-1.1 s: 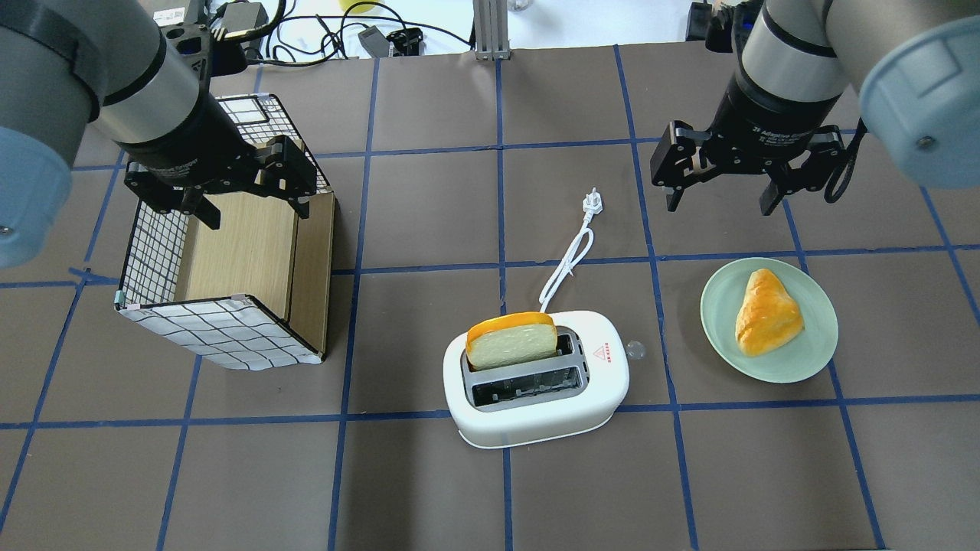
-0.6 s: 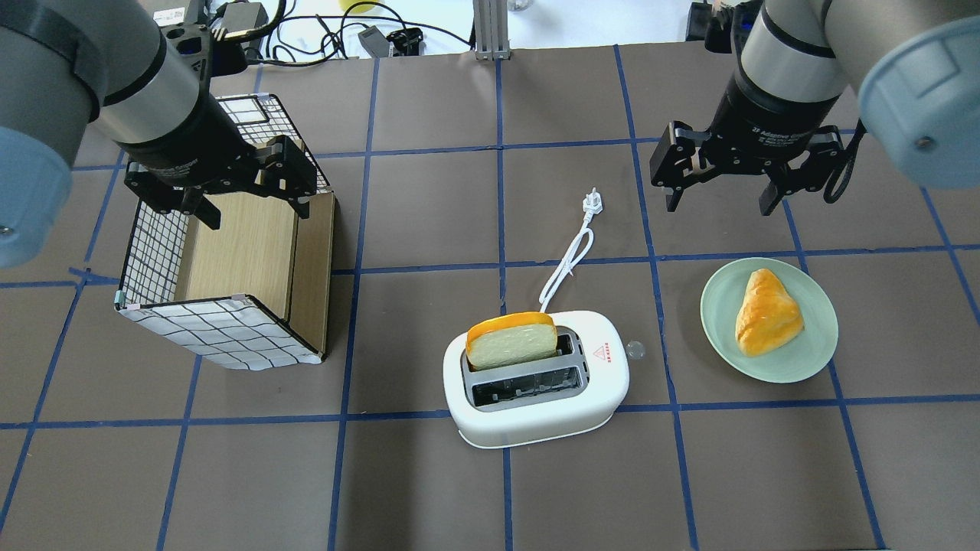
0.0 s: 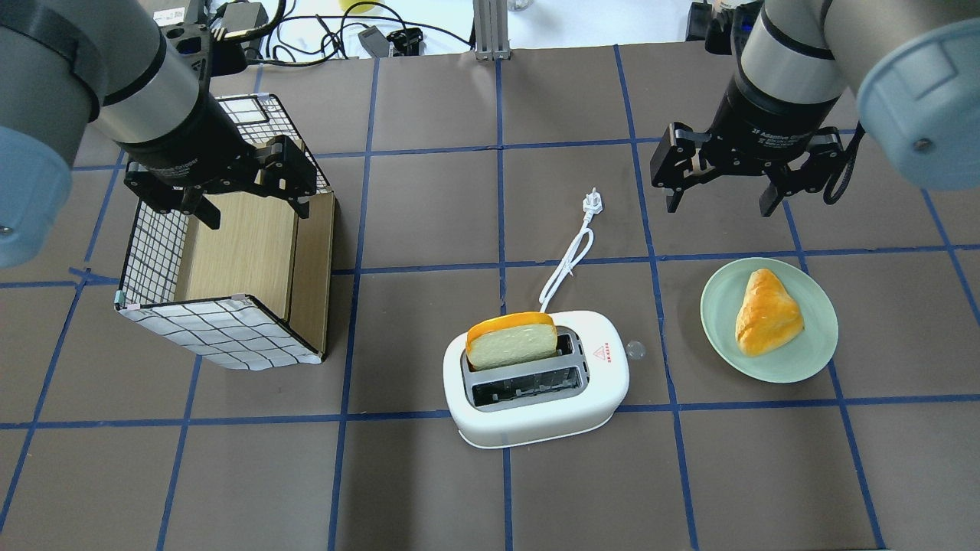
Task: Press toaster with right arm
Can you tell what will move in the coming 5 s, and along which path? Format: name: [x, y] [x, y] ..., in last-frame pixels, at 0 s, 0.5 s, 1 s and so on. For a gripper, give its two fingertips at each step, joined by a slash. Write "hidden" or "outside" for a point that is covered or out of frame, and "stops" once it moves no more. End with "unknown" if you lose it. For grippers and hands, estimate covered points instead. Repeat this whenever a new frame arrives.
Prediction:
robot's right gripper: [675, 205]/[760, 210] [674, 208]/[760, 213] [676, 208]/[762, 212] [675, 205]/[760, 210] [679, 199]/[764, 204] [712, 190]/[773, 194] [747, 199]/[747, 199] [723, 240]/[723, 240] [677, 290]/[677, 290] [657, 324]/[657, 324] [644, 339]/[644, 339]

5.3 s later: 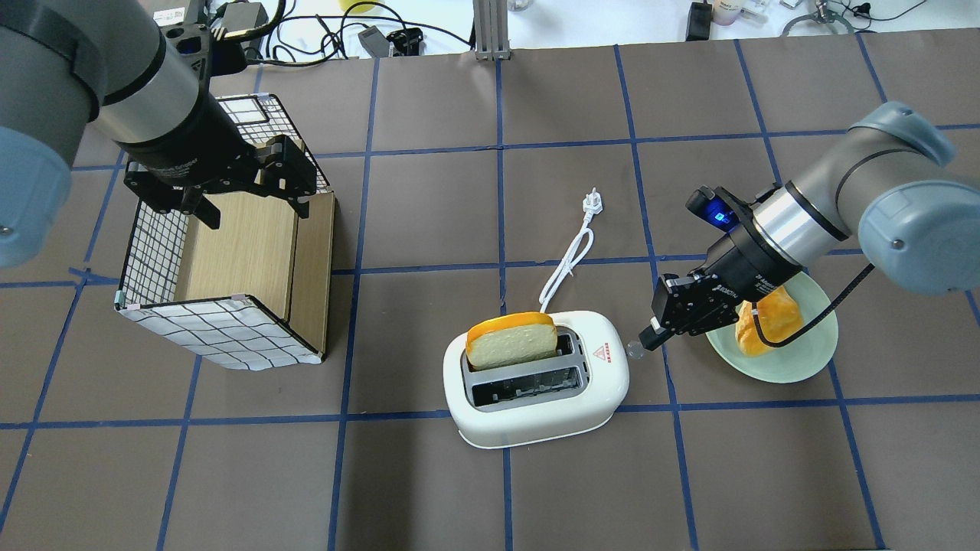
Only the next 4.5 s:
robot's right gripper: [644, 343]/[644, 343] [639, 353]/[639, 353] [639, 354]/[639, 354] [636, 356]/[637, 356] [635, 360]/[635, 360] [644, 335]/[644, 335] [671, 297]/[692, 306] [735, 222]/[810, 243] [757, 179]/[843, 197] [697, 183]/[782, 199]

